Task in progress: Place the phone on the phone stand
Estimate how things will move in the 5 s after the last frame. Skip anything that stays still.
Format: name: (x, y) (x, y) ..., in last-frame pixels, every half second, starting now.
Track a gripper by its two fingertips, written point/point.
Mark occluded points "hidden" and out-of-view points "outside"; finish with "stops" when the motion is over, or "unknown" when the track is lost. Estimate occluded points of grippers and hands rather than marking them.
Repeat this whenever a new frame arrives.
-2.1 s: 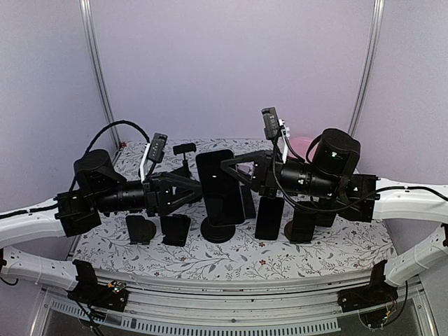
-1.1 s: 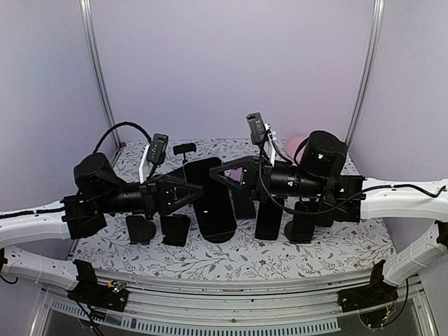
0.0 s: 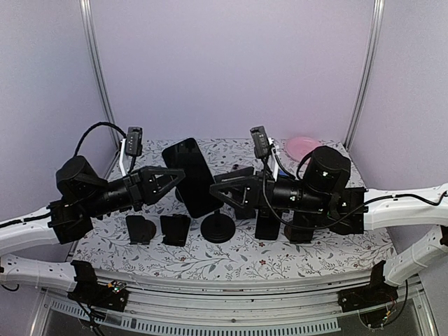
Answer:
black phone with silver edge: (193, 178) (191, 176) (191, 179) (190, 182) (188, 189) (187, 182) (181, 181) (174, 179) (170, 179) (173, 181) (177, 180)
black pole stand with round base: (218, 213) (218, 213) (218, 213) (218, 213) (218, 213) (218, 213) (218, 213) (218, 213) (217, 214) (214, 218) (208, 224)
robot's left gripper: (184, 172)/(184, 172) (182, 169)/(182, 170) (182, 171)/(182, 171) (183, 171)/(182, 172) (181, 166)/(180, 168) (180, 165)/(179, 165) (161, 159)/(161, 159) (162, 164)/(162, 164) (161, 163)/(162, 164) (167, 166)/(167, 167) (170, 166)/(170, 166)
robot's right gripper: (210, 189)/(215, 180) (209, 191)/(212, 183) (206, 197)/(208, 192) (206, 201)/(207, 200) (205, 204)/(206, 204) (205, 199)/(206, 198) (214, 181)/(235, 178) (219, 193)/(240, 189) (221, 192)/(232, 189) (226, 189)/(229, 188) (224, 193)/(227, 192)

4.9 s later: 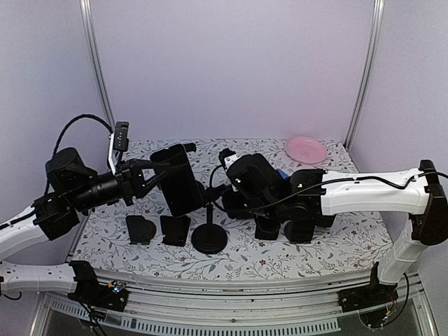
black phone with silver edge: (176, 180) (183, 183) (196, 192) (201, 195) (204, 197) (207, 196) (203, 193) (198, 196) (195, 200) (193, 204) (193, 208)
black pole stand with round base: (209, 223) (201, 235) (194, 243) (186, 246) (192, 248) (199, 239) (201, 234) (200, 235) (198, 236) (196, 237) (194, 239)
robot's left gripper: (170, 165)/(170, 166) (175, 168)/(176, 169) (189, 175)/(189, 176) (194, 180)/(194, 181) (197, 182)/(196, 183) (203, 184)/(203, 185) (199, 181)/(200, 182) (194, 184)/(195, 184) (191, 188)/(191, 188) (189, 191)/(190, 192) (189, 195)/(189, 196)
robot's right gripper: (225, 192)/(227, 191) (217, 198)/(219, 197) (211, 202)/(213, 201) (204, 202)/(206, 201) (207, 201)/(208, 200) (219, 199)/(221, 198) (222, 196)/(224, 195) (216, 200)/(218, 199) (210, 205)/(214, 203) (208, 210)/(212, 207) (208, 215)/(216, 209)

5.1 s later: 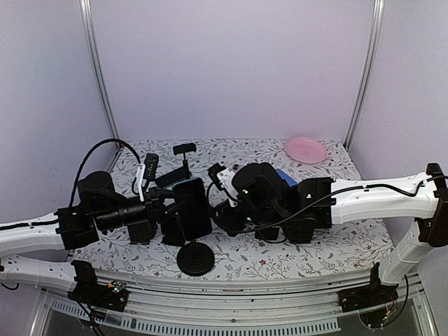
black phone with silver edge: (193, 209) (190, 212) (187, 210) (184, 206) (185, 208) (185, 209) (184, 209) (184, 209) (182, 209) stops
robot's left gripper: (189, 197)/(189, 197) (184, 200)/(184, 201) (182, 200)/(183, 201) (178, 194)/(179, 195) (180, 197)/(181, 197) stops
robot's right gripper: (208, 217)/(216, 211) (204, 220)/(214, 213) (203, 219)/(211, 213) (184, 218)/(192, 210) (198, 197)/(202, 196) (203, 204)/(205, 204) (201, 205)/(203, 205) (201, 208)/(202, 208) (198, 209)/(199, 209) (197, 209)/(198, 209) (204, 249)/(205, 249)

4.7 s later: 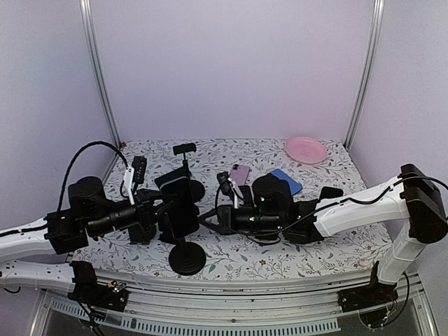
black phone with silver edge: (179, 207) (182, 209) (199, 206) (225, 188) (225, 187) (226, 187) (227, 186) (228, 184) stops
black pole stand with round base: (186, 239) (186, 239) (192, 237) (216, 221) (219, 221) (222, 220) (224, 218) (224, 215) stops
robot's left gripper: (177, 199)/(178, 199) (179, 198)/(179, 199) (199, 194)/(200, 195) (222, 173)/(223, 173) (221, 165)/(221, 166) (221, 168)/(221, 169) (225, 173)/(225, 174) (226, 170)/(226, 171) (227, 170)/(227, 171) (227, 165)/(226, 171) (223, 151)/(224, 167)
robot's right gripper: (198, 222)/(199, 222) (199, 238)/(200, 237) (233, 185)/(238, 185) (254, 177)/(259, 177) (263, 171)/(268, 172) (263, 174)/(269, 174) (263, 176)/(269, 176) stops

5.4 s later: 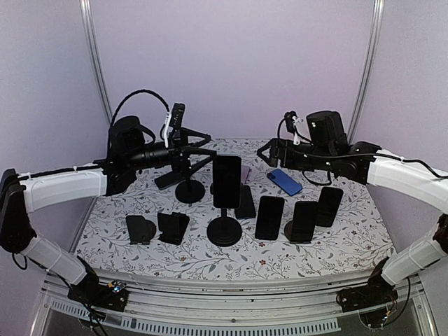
black phone with blue edge: (243, 202) (243, 202) (243, 202) (243, 202) (243, 202) (244, 201) (248, 200) (251, 197) (251, 190) (253, 180) (256, 162)
robot's left gripper: (209, 138)/(215, 154) (166, 136)/(177, 149) (143, 149)/(157, 159) (142, 153)/(157, 163) (142, 154)/(157, 163) (142, 154)/(157, 163) (143, 155)/(158, 163) (144, 155)/(159, 162) (152, 158)/(165, 163) (159, 152)/(172, 155) (164, 136)/(178, 139)
robot's right gripper: (259, 152)/(279, 156) (249, 157)/(272, 159) (243, 176)/(266, 175) (235, 189)/(258, 185) (232, 195)/(255, 190) (235, 195)/(256, 188) (237, 192)/(255, 187) (242, 188)/(260, 185) (242, 179)/(260, 177) (244, 163)/(262, 162) (249, 146)/(267, 145)

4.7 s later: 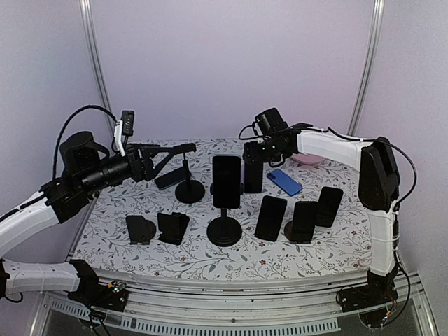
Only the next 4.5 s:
black phone with blue edge: (253, 173) (256, 149) (249, 117) (234, 115) (225, 111) (211, 120) (194, 147) (178, 174) (179, 183) (179, 185)
robot's left gripper: (161, 148)/(174, 151) (169, 113)/(184, 115) (196, 104)/(209, 108) (219, 118)/(230, 123) (226, 117)/(227, 117) (212, 128)/(213, 128) (185, 152)/(186, 153) (178, 184)/(178, 184) (179, 193)/(179, 194) (180, 196)/(180, 196)
robot's right gripper: (246, 157)/(264, 156) (251, 134)/(270, 134) (242, 94)/(262, 96) (227, 95)/(248, 96) (222, 90)/(243, 91) (208, 85)/(236, 86) (196, 119)/(223, 113) (188, 155)/(211, 146) (186, 159)/(195, 155) (188, 159)/(189, 158)

